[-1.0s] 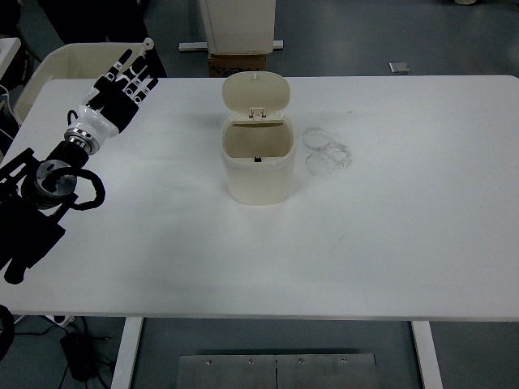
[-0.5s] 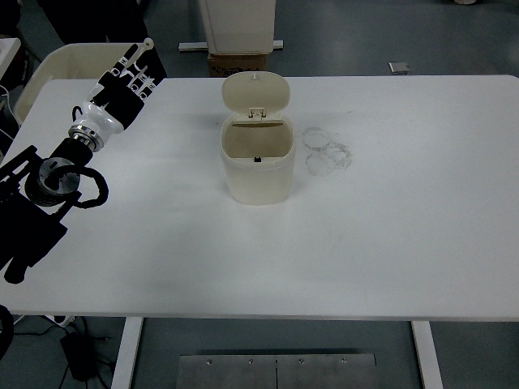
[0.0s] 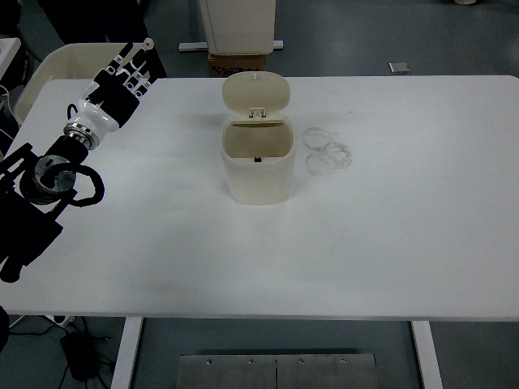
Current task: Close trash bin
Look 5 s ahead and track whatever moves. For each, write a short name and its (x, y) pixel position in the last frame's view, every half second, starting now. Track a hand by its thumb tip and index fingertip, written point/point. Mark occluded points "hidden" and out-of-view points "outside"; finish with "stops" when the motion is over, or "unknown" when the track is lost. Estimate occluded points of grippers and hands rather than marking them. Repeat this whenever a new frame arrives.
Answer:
cream trash bin lid: (256, 93) (256, 93) (256, 93) (256, 93) (256, 93) (256, 94) (256, 100) (257, 127) (257, 134) stops
black and white robot hand: (155, 76)/(131, 44) (155, 76)/(132, 43) (176, 55)/(157, 15) (215, 67)/(210, 17) (231, 93)/(244, 30) (231, 118)/(261, 51) (247, 140)/(283, 76) (245, 171)/(284, 114) (247, 183)/(289, 127) (246, 190)/(289, 134) (243, 182)/(285, 125)

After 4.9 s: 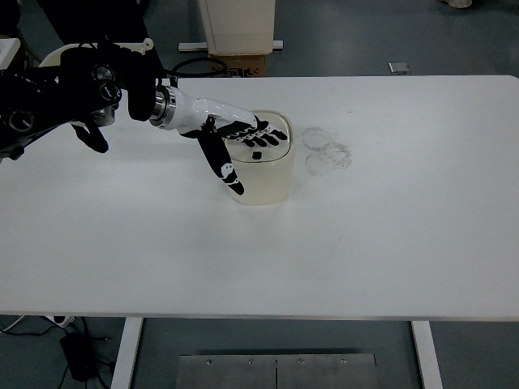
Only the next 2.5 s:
black and white robot hand: (242, 194)/(286, 139) (244, 149)/(280, 86) (218, 32)/(207, 1) (194, 64)/(178, 32) (174, 88)/(154, 55) (165, 92)/(143, 62)

